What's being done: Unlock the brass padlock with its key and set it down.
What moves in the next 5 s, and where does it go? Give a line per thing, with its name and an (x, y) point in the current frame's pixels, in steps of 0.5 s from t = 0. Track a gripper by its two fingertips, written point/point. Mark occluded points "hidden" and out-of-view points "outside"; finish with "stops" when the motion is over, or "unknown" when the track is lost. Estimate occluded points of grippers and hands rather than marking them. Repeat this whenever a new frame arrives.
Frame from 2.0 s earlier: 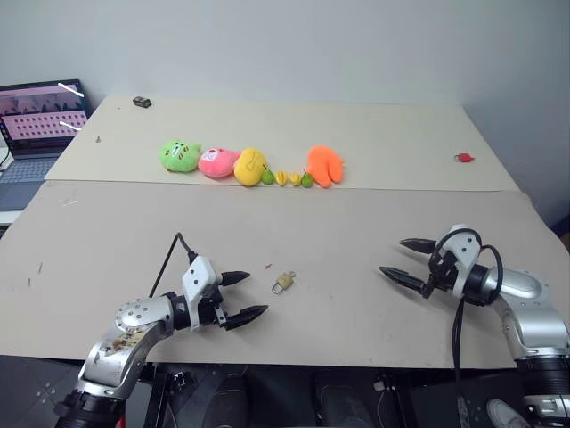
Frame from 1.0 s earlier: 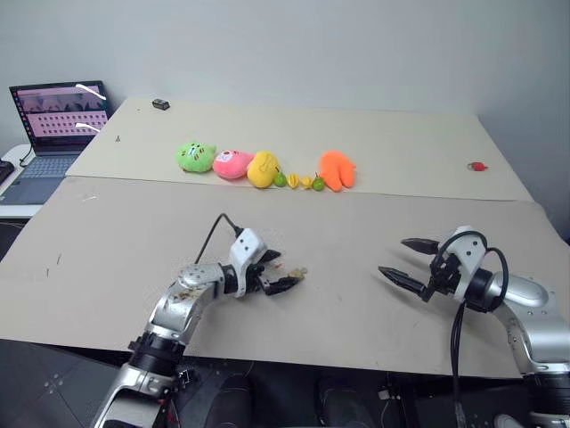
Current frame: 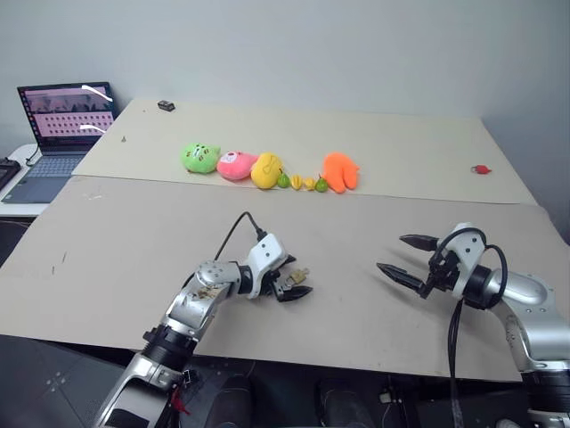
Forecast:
brass padlock with key: (296, 278) (291, 276) (285, 268) (289, 245) (294, 243) (310, 234) (305, 216) (305, 201) (298, 221) stops
left gripper: (297, 259)/(313, 289) (294, 261)/(305, 280) (292, 261)/(297, 273) (300, 239)/(301, 254) (305, 235)/(305, 251) (321, 226)/(322, 241) (316, 211)/(318, 221) (314, 197)/(316, 204) (308, 218)/(310, 226) (307, 220)/(308, 229) (311, 219)/(313, 228)
right gripper: (399, 237)/(376, 264) (399, 236)/(376, 262) (396, 229)/(373, 256) (379, 216)/(359, 249) (356, 216)/(342, 256) (335, 204)/(322, 247) (328, 206)/(321, 234) (322, 200)/(317, 223) (328, 201)/(323, 223) (312, 204)/(306, 228) (316, 204)/(312, 228)

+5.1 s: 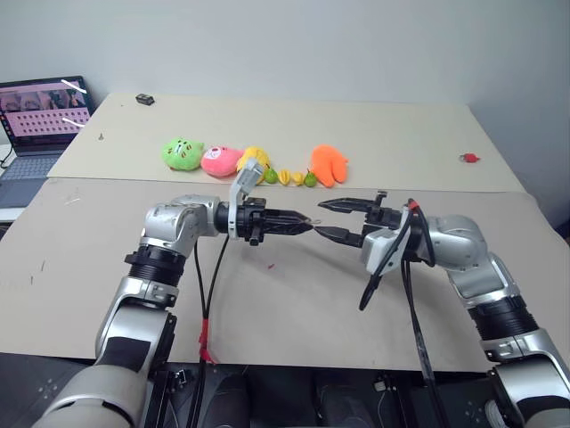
right gripper: (317, 204)/(313, 227) (322, 198)/(319, 223) (316, 204)/(313, 221) (315, 219)/(315, 224) (315, 227)/(314, 231) (310, 223)/(310, 233) (306, 208)/(307, 233) (305, 193)/(305, 220) (309, 205)/(307, 232) (301, 222)/(297, 249) (305, 221)/(304, 245)

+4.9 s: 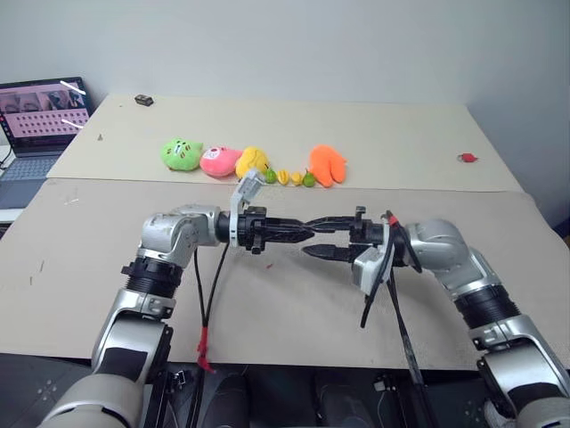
brass padlock with key: (303, 229) (304, 227) (303, 227) (302, 228) (300, 230) (301, 229) (316, 227) (323, 224) (319, 223) (314, 221) (314, 220)
left gripper: (312, 227)/(314, 235) (313, 225)/(314, 232) (313, 224)/(315, 232) (312, 225)/(314, 234) (311, 228)/(314, 241) (309, 226)/(314, 248) (293, 222)/(297, 234) (291, 217)/(291, 219) (296, 226)/(296, 228) (301, 235)/(301, 237) (304, 236)/(304, 239)
right gripper: (303, 225)/(301, 249) (313, 207)/(314, 230) (303, 217)/(304, 237) (302, 223)/(304, 236) (301, 224)/(303, 236) (304, 220)/(306, 232) (320, 219)/(321, 230) (326, 218)/(327, 229) (322, 216)/(323, 227) (319, 213)/(320, 225) (318, 212)/(320, 225)

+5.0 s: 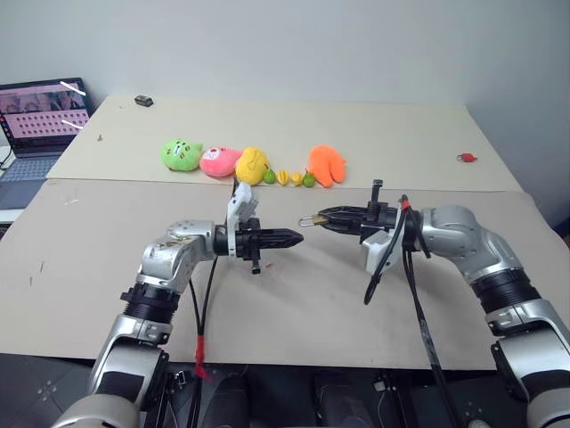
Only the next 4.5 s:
brass padlock with key: (314, 220) (314, 220) (315, 219) (316, 217) (313, 215) (310, 216) (303, 232) (298, 266) (302, 279) (314, 273)
left gripper: (304, 236)/(304, 239) (305, 201)/(305, 203) (306, 205)/(306, 208) (306, 211)/(306, 214) (298, 196)/(299, 199) (286, 189)/(287, 191) (269, 204)/(269, 207) (254, 237)/(255, 240) (248, 251)/(248, 255) (244, 255)/(244, 258)
right gripper: (318, 212)/(320, 225) (318, 212)/(320, 225) (318, 211)/(320, 223) (319, 209)/(320, 221) (318, 207)/(319, 219) (313, 208)/(315, 220) (306, 226)/(308, 236) (299, 260)/(303, 270) (314, 274)/(317, 287) (353, 271)/(354, 291)

